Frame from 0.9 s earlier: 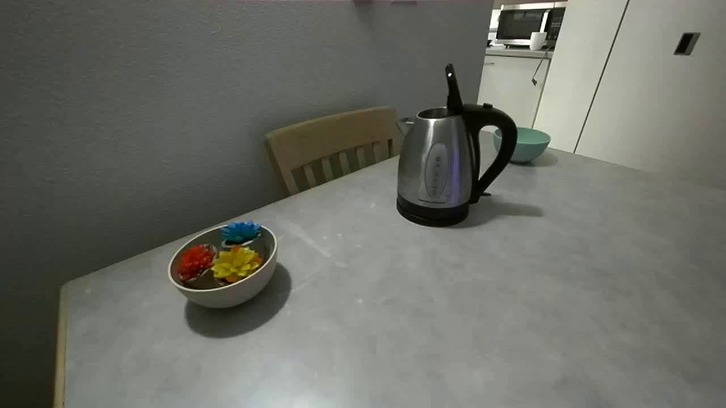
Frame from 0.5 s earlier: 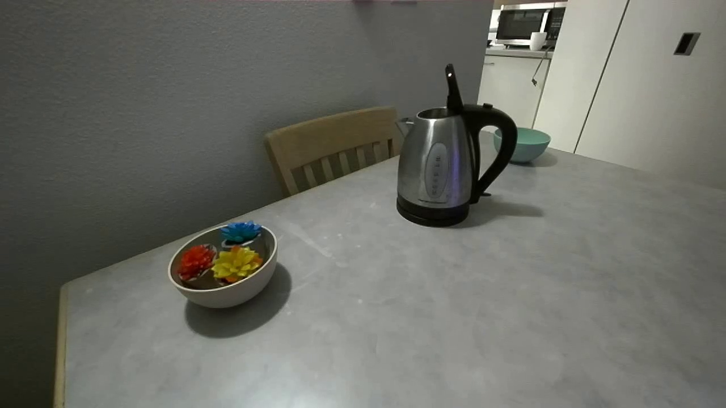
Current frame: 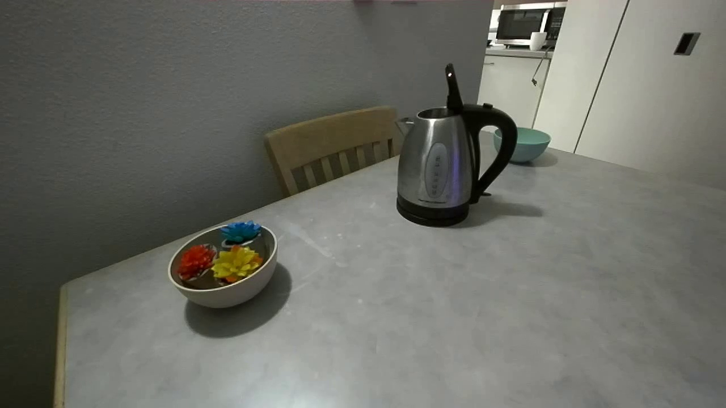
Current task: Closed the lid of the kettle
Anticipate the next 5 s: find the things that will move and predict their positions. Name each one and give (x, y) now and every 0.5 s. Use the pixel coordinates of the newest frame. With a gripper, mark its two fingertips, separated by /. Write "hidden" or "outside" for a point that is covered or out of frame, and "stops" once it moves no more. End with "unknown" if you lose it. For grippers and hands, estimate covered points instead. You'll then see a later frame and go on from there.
gripper: outside outside outside outside outside (605, 8)/(588, 15) (577, 24)/(560, 28) (538, 28)/(522, 27) (499, 57)/(485, 61) (449, 67)/(441, 70) (433, 52)/(433, 52)

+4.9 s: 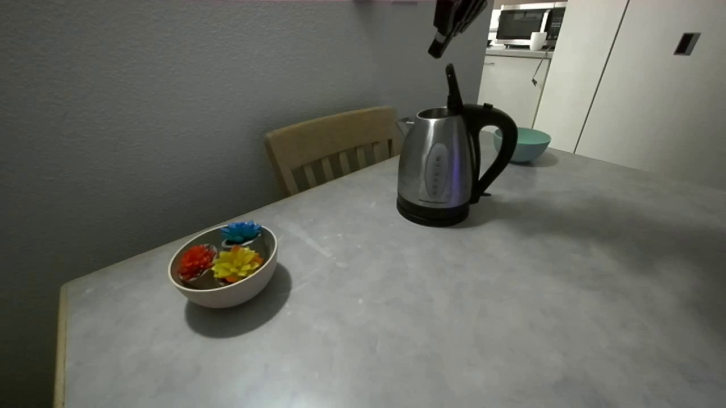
black kettle lid: (453, 88) (453, 88) (452, 89) (444, 97) (440, 106) stops
gripper: (433, 55)/(433, 55) (448, 30)/(448, 30) (473, 40)/(472, 40) (459, 80)/(458, 80) (429, 100)/(429, 100) (428, 108)/(427, 109) (423, 108)/(423, 108) (430, 83)/(430, 83) (458, 70)/(457, 71) (463, 71)/(461, 73) (470, 67)/(450, 75)

